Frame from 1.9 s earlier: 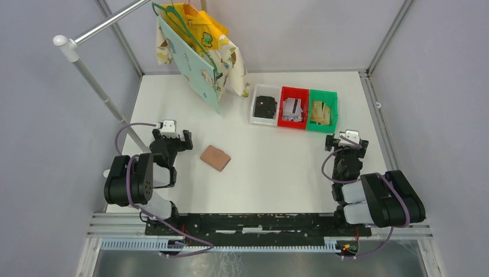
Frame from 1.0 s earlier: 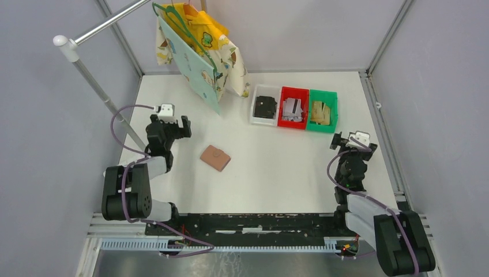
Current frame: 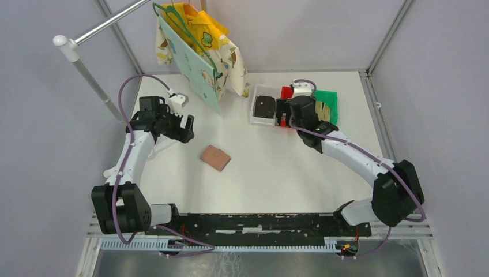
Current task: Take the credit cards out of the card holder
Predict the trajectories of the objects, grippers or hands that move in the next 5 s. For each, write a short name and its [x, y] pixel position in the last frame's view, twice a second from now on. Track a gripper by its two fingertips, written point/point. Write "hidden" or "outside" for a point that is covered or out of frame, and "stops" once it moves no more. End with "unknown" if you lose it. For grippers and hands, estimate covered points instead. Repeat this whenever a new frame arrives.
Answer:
brown leather card holder: [215, 158] [215, 158] [215, 158] [215, 158] [215, 158] [215, 158] [215, 158] [215, 158] [215, 162] [220, 168] [225, 166]
white bin with black cards: [265, 106] [265, 106] [265, 106] [265, 106] [261, 117] [254, 121] stops
red bin with silver cards: [293, 108] [293, 108] [293, 108] [293, 108] [289, 117] [283, 120] stops
green bin with gold cards: [322, 111] [322, 111] [322, 111] [322, 111] [318, 116] [313, 119] stops
robot's left gripper: [175, 128]/[193, 135] [191, 134]/[205, 145] [200, 142]/[213, 154] [199, 144]/[212, 156] [198, 145]/[210, 159] [192, 142]/[205, 155] [186, 138]/[200, 149] [180, 137]/[194, 147] [181, 138]/[195, 147] [179, 136]/[194, 145] [180, 133]/[196, 139]
robot's right gripper: [279, 114]/[301, 113] [270, 114]/[290, 111] [274, 106]/[291, 103] [276, 111]/[283, 110] [272, 123]/[277, 123] [263, 122]/[277, 122] [232, 144]/[251, 136] [211, 161]/[226, 148] [204, 169]/[218, 154] [213, 171]/[225, 160] [224, 171]/[236, 162]

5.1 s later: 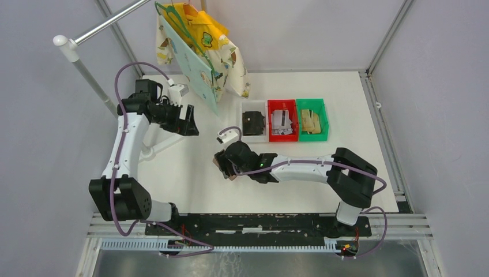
brown leather card holder: [227, 165] [219, 153] [217, 143] [217, 138] [216, 139] [215, 140] [218, 145] [221, 143] [223, 134] [221, 133] [218, 132]
robot's left gripper: [181, 129]/[198, 133] [185, 122]/[201, 124] [194, 130]/[207, 131] [205, 135]/[215, 137] [211, 137]/[212, 137] [210, 132]/[211, 132] [216, 139]/[217, 141] [216, 137]/[219, 146] [216, 135]/[221, 146] [218, 141]/[220, 143] [211, 133]/[213, 134]
robot's right gripper: [221, 167]/[234, 159] [213, 156]/[226, 149] [212, 146]/[226, 138] [207, 144]/[221, 135] [204, 144]/[220, 132] [221, 139]/[232, 124] [223, 157]/[224, 142] [228, 155]/[228, 153] [227, 142]/[227, 140] [223, 141]/[223, 139] [225, 127]/[235, 119]

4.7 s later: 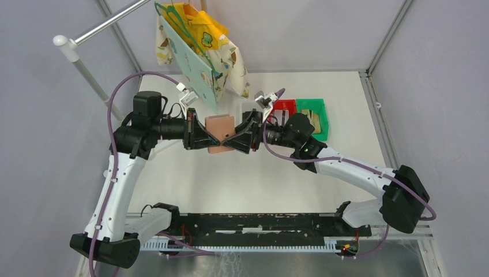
brown leather card holder: [221, 134] [215, 130] [210, 127] [209, 127] [210, 130] [212, 134] [213, 136] [213, 135] [212, 133] stops
robot's left gripper: [218, 141]/[219, 142] [209, 133]/[210, 134] [208, 135]/[210, 136] [207, 134]/[209, 135] [209, 136]/[210, 137] [211, 142]/[212, 142] [211, 144]/[212, 144] [211, 144]/[212, 145] [210, 141]/[212, 141] [210, 138]/[211, 139] [210, 136]/[212, 137]
robot's right gripper: [222, 142]/[224, 136] [219, 127]/[232, 120] [215, 131]/[225, 126] [212, 130]/[223, 125] [210, 125]/[219, 121] [216, 122]/[216, 122] [231, 126]/[231, 126] [214, 128]/[231, 122] [211, 130]/[222, 127] [215, 130]/[221, 128] [220, 127]/[220, 127]

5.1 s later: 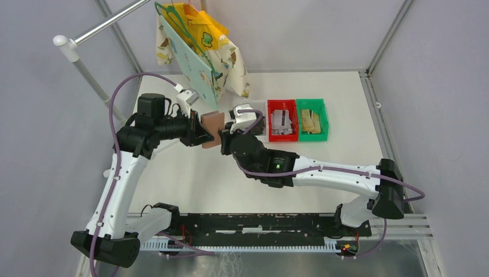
robot's left gripper: [211, 137]/[212, 137] [211, 137]/[212, 137] [211, 139]/[212, 140] [215, 135]/[216, 136] [218, 129]/[219, 130] [217, 133]/[218, 135] [217, 134]/[218, 135] [217, 130]/[218, 132] [217, 129]/[217, 131] [217, 132]/[218, 134] [214, 130]/[220, 146]
robot's right gripper: [222, 128]/[222, 128] [234, 124]/[234, 124] [243, 121]/[260, 115] [235, 153]/[246, 139] [233, 137]/[237, 127] [231, 123]/[232, 116] [228, 117]/[228, 113] [232, 117]/[233, 116] [227, 111]/[228, 110] [231, 108]/[230, 108] [225, 108]/[225, 108]

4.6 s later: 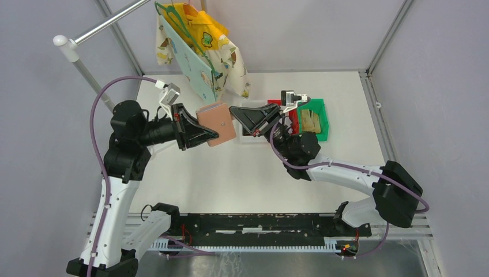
brown leather card holder: [216, 124] [216, 125] [216, 126] [216, 127] [216, 128] [216, 129] [216, 130] [216, 131] stops
robot's left gripper: [217, 132]/[218, 134] [214, 131]/[220, 147] [207, 134]/[217, 151] [204, 133]/[215, 152] [214, 145]/[214, 145] [216, 136]/[216, 136] [216, 130]/[216, 130] stops
robot's right gripper: [230, 108]/[229, 108] [223, 105]/[223, 105] [215, 117]/[215, 117] [210, 124]/[210, 124] [197, 134]/[201, 125] [242, 143]/[249, 123] [241, 159]/[244, 140] [238, 157]/[239, 139] [233, 149]/[236, 133] [223, 146]/[224, 127] [218, 140]/[218, 135]

